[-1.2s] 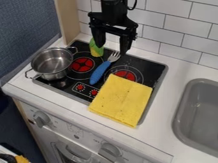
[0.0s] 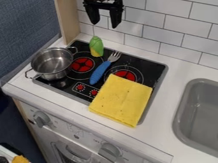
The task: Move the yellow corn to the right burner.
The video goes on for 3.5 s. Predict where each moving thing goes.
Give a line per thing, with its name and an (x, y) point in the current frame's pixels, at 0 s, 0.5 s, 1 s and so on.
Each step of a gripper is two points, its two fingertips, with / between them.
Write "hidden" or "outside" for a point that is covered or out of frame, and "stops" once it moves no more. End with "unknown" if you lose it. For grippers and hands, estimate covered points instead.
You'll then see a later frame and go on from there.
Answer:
green and yellow toy corn: (96, 47) (96, 47) (97, 45) (97, 40) (98, 35) (121, 45) (144, 62) (143, 67)
black robot gripper: (95, 24)/(114, 28) (91, 29)/(110, 34) (89, 32)/(107, 37) (90, 31)/(106, 36) (90, 30)/(105, 35) (114, 41)/(128, 47) (138, 58)/(151, 65) (135, 64)/(151, 74)

